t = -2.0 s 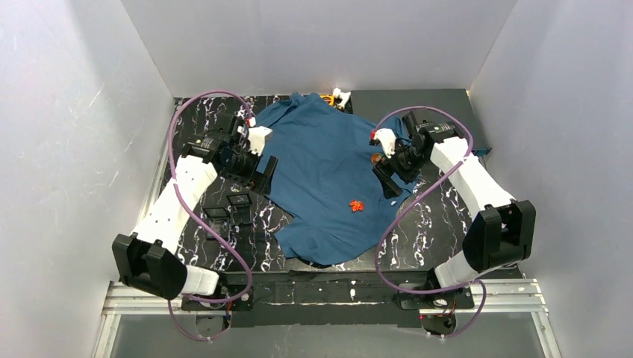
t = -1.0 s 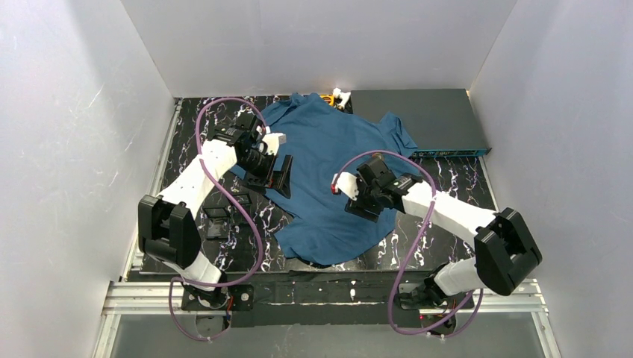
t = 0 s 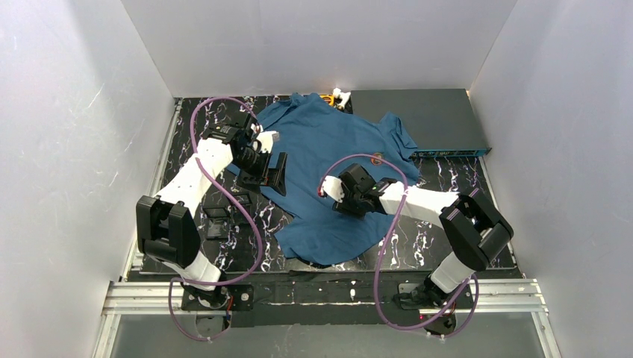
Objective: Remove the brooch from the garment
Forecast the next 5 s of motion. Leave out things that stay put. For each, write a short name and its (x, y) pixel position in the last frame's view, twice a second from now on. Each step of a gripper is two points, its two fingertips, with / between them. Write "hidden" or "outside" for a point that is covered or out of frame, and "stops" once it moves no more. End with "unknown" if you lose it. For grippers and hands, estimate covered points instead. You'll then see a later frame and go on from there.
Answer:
robot's left gripper: (260, 192)/(285, 193) (260, 192)/(285, 193) (261, 191)/(286, 192) (261, 191)/(286, 192) (267, 189)/(290, 191) (287, 188)/(303, 189) (322, 186)/(328, 186) (343, 193)/(347, 192) (347, 195)/(351, 195) stops
robot's right gripper: (354, 211)/(359, 197) (356, 204)/(361, 193) (360, 197)/(364, 188) (359, 195)/(361, 191) (361, 192)/(361, 192) (359, 195)/(359, 195) stops

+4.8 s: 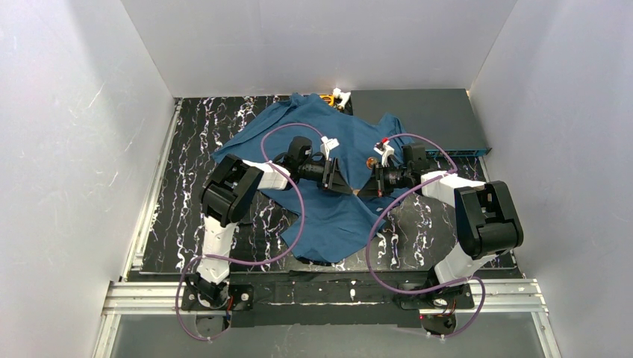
robot's left gripper: (349, 193)/(353, 193) (347, 196)/(353, 196) (350, 197)/(351, 197) (350, 199)/(351, 199) (350, 199)/(351, 200) (350, 200)/(351, 200) (350, 200)/(351, 200) (340, 196)/(347, 196) (333, 193)/(346, 192) (343, 197)/(352, 197) (345, 195)/(354, 195)

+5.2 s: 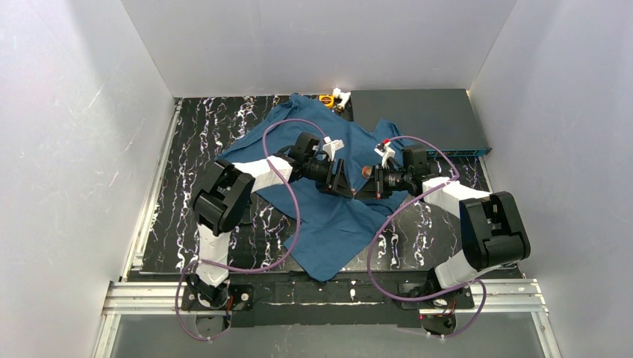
red and gold leaf brooch: (354, 193) (354, 193) (354, 193) (355, 194) (355, 194) (355, 194) (354, 196) (356, 197) (359, 198) (365, 201) (373, 186)
robot's right gripper: (355, 195)/(356, 195) (356, 197)/(356, 197) (356, 197)/(356, 197) (356, 197)/(356, 197) (356, 196)/(356, 196) (356, 197)/(356, 197) (358, 199)/(358, 199) (360, 200)/(360, 200) (363, 201)/(363, 200) (369, 203)/(369, 203) (380, 185)/(380, 185)

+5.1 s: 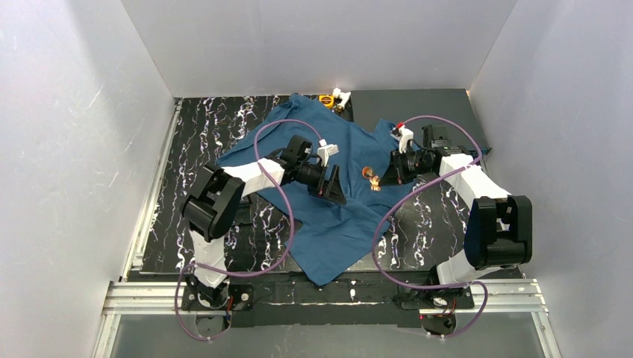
red and gold leaf brooch: (375, 183) (362, 164) (343, 169) (338, 173) stops
robot's left gripper: (335, 200)/(346, 203) (321, 169)/(335, 171) (324, 170)/(331, 169) (329, 179)/(333, 179) (334, 181)/(335, 181) stops
robot's right gripper: (380, 183)/(380, 183) (367, 164)/(367, 164) (348, 168)/(348, 168) (342, 173)/(342, 173) stops

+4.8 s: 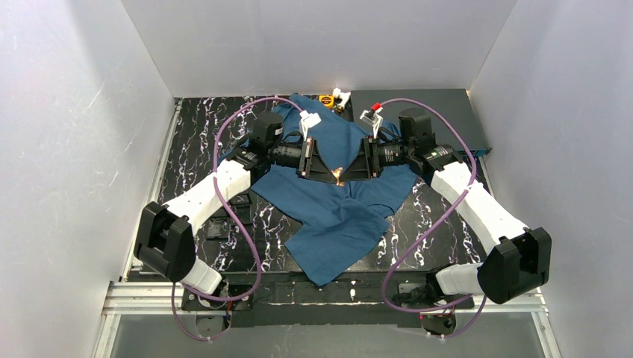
red and gold leaf brooch: (338, 176) (338, 176) (338, 176) (337, 174) (336, 175) (335, 176) (335, 176) (338, 169) (332, 169) (326, 184) (324, 193)
robot's left gripper: (337, 181)/(338, 181) (337, 181)/(338, 181) (337, 181)/(338, 181) (336, 178)/(336, 178) (333, 180)/(333, 180) (333, 180)/(333, 180) (333, 180)/(333, 180) (312, 172)/(323, 174) (268, 135)/(284, 138) (294, 155)/(301, 173) (317, 182)/(321, 202)
robot's right gripper: (339, 177)/(342, 175) (339, 176)/(340, 175) (339, 176)/(340, 175) (339, 177)/(343, 175) (343, 175)/(345, 173) (342, 173)/(343, 172) (340, 174)/(340, 174) (343, 165)/(343, 165) (338, 165)/(338, 165) (332, 188)/(332, 188) (326, 192)/(326, 192)

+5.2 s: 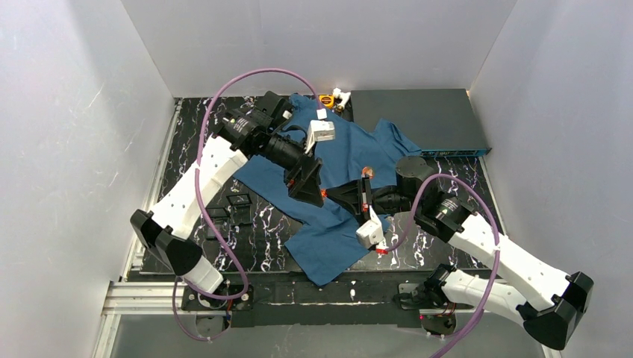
red and gold leaf brooch: (323, 194) (322, 194) (321, 194) (313, 197) (274, 206) (237, 222) (212, 233) stops
robot's left gripper: (320, 184)/(324, 203) (323, 189)/(325, 206) (322, 195)/(324, 207) (321, 199)/(323, 207) (274, 201)/(282, 205) (221, 227)/(232, 230) (209, 229)/(221, 233) (211, 226)/(223, 230) (211, 227)/(224, 231) (208, 227)/(226, 232) (205, 227)/(230, 235)
robot's right gripper: (325, 194)/(325, 194) (323, 196)/(323, 196) (323, 196)/(323, 196) (325, 201)/(321, 189) (334, 197)/(329, 170) (340, 196)/(336, 168) stops

